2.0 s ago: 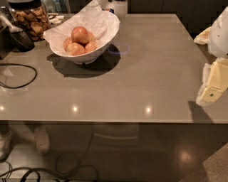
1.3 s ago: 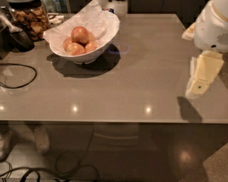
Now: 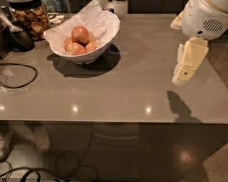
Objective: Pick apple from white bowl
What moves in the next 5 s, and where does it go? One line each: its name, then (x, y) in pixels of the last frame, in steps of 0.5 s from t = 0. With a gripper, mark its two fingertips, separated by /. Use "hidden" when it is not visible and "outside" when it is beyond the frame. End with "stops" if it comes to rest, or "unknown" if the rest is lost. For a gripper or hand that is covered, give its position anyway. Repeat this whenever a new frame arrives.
robot gripper with yellow fingers: (177, 82)/(172, 26) (160, 65)/(157, 18) (149, 45)/(147, 1) (136, 42)/(138, 1) (114, 33)/(116, 1) (110, 31)/(111, 2) (104, 34)/(103, 7) (97, 35)/(98, 8) (90, 35)/(93, 9) (85, 36)/(88, 11) (82, 38)/(85, 13)

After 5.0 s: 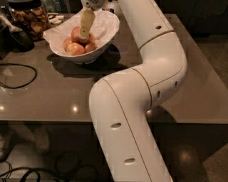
robot gripper with yellow fingers: (82, 38)/(85, 13) (82, 39)/(85, 15) (83, 41)/(85, 17) (85, 40)/(87, 17) (85, 40)/(87, 17) (84, 41)/(85, 18) (81, 42)/(82, 18) (80, 41)/(81, 18) (79, 41)/(79, 17) (80, 41)/(80, 18) (82, 43)/(82, 20)

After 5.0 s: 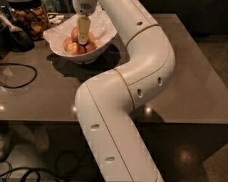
robot gripper with yellow fingers: (82, 43)/(82, 20) (83, 45)/(82, 22) (82, 46)/(82, 23) (82, 47)/(81, 24) (82, 47)/(81, 24) (82, 48)/(81, 25) (82, 49)/(81, 26) (82, 47)/(81, 28) (82, 43)/(81, 31) (82, 43)/(81, 30) (81, 41)/(80, 28)

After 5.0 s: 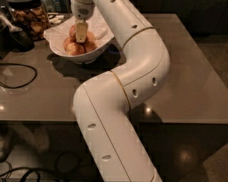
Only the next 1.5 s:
red apple: (78, 33) (77, 26) (76, 19) (75, 15)
robot gripper with yellow fingers: (81, 41)/(80, 28) (80, 35)/(80, 22) (79, 29)/(79, 15) (78, 25)/(79, 11)

